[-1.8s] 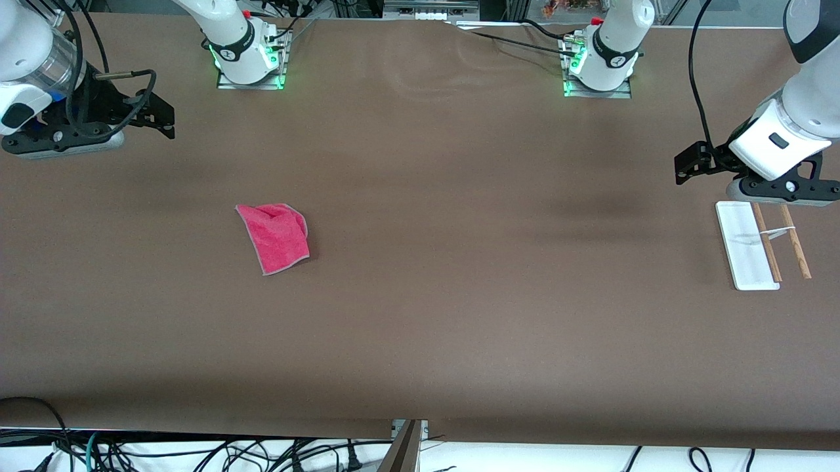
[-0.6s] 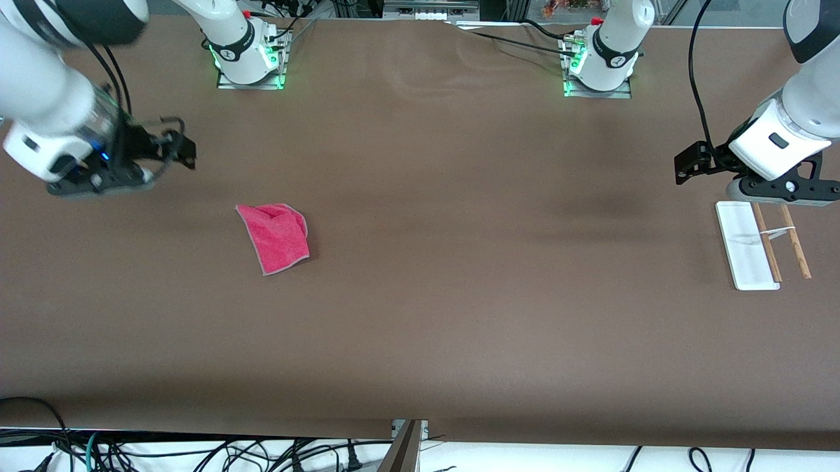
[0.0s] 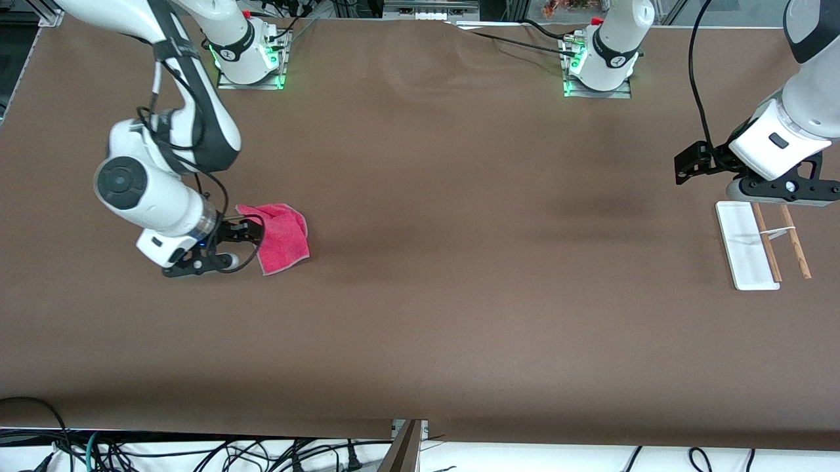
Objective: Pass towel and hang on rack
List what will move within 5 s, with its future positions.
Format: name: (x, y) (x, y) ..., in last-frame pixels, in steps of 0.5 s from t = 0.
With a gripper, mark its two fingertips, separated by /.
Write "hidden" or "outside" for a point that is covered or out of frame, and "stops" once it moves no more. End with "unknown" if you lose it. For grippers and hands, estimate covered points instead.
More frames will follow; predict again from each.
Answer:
pink towel: (276, 236) (276, 236) (276, 236) (276, 236) (276, 236) (276, 236) (277, 236) (285, 242) (315, 238) (360, 207) (409, 162)
robot's right gripper: (219, 248)/(258, 241) (247, 260)/(280, 243) (249, 272)/(278, 251) (258, 273)/(281, 256) (262, 273)/(281, 258) (267, 273)/(278, 264) (275, 269)/(276, 268) (279, 253)/(279, 253) (299, 216)/(299, 216) (354, 160)/(355, 160) (400, 113)/(401, 113)

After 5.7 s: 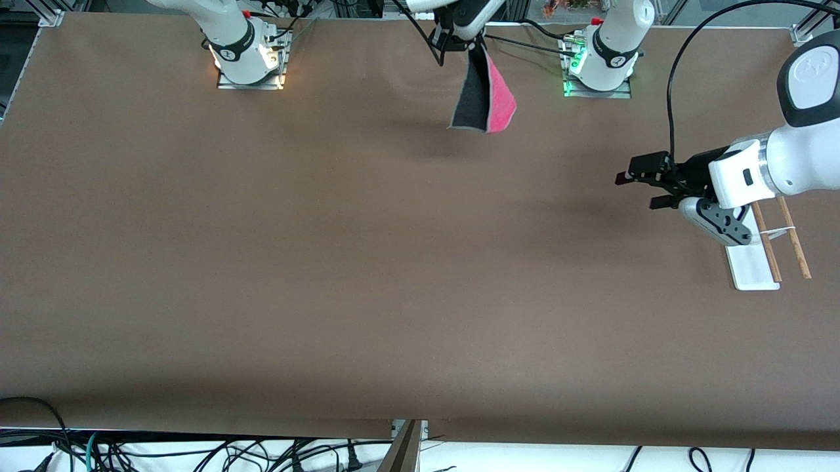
pink towel: (483, 94) (461, 91) (476, 85) (489, 87) (487, 97) (487, 108) (486, 111) (483, 129) (481, 148) (505, 153) (577, 195)
robot's left gripper: (620, 180)/(651, 202) (586, 159)/(594, 198) (542, 135)/(532, 178) (540, 94)/(526, 136) (534, 93)/(520, 133) (507, 107)/(496, 145) (493, 111)/(483, 136) (485, 122)/(485, 123) (485, 124)/(485, 125) (497, 130)/(496, 131) (570, 162)/(570, 164)
robot's right gripper: (480, 40)/(481, 40) (481, 23)/(481, 22) (502, 9)/(503, 8) (512, 14)/(513, 14) (512, 32)/(513, 32) (512, 47)/(512, 46) (512, 47)/(512, 46) (512, 47)/(512, 46) (508, 54)/(519, 39) (484, 78)/(519, 34) (384, 129)/(426, 90)

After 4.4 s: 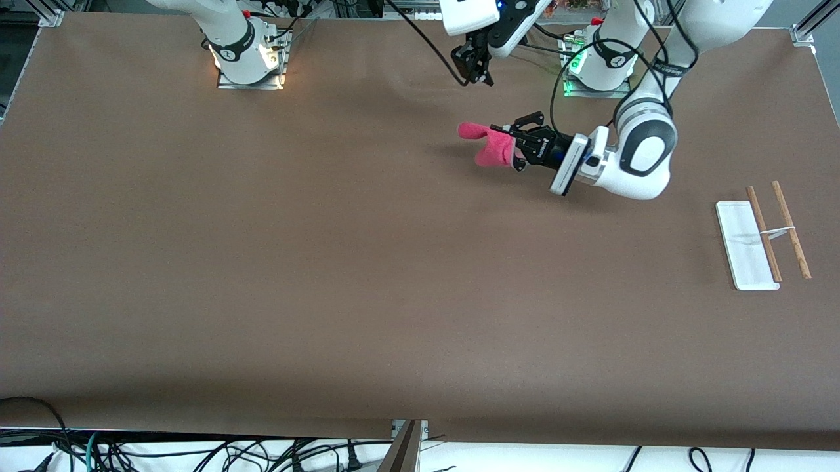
pink towel: (491, 144) (562, 186) (646, 228) (743, 239) (789, 229) (789, 223) (786, 225) (778, 226) stops
robot's left gripper: (491, 129)/(491, 130) (548, 155)/(548, 156) (666, 201)/(666, 202) (773, 210)/(773, 211) (835, 209)/(835, 210) (834, 218)/(835, 218) (827, 217)/outside (839, 214)/outside (835, 216)/outside (733, 208)/(779, 228) (674, 190)/(723, 197)
robot's right gripper: (492, 71)/(522, 32) (410, 120)/(452, 80) (263, 156)/(309, 127) (122, 189)/(172, 177) (91, 175)/(144, 164) (88, 173)/(142, 164) (90, 174)/(144, 164) (84, 175)/(138, 166) (65, 174)/(121, 167) stops

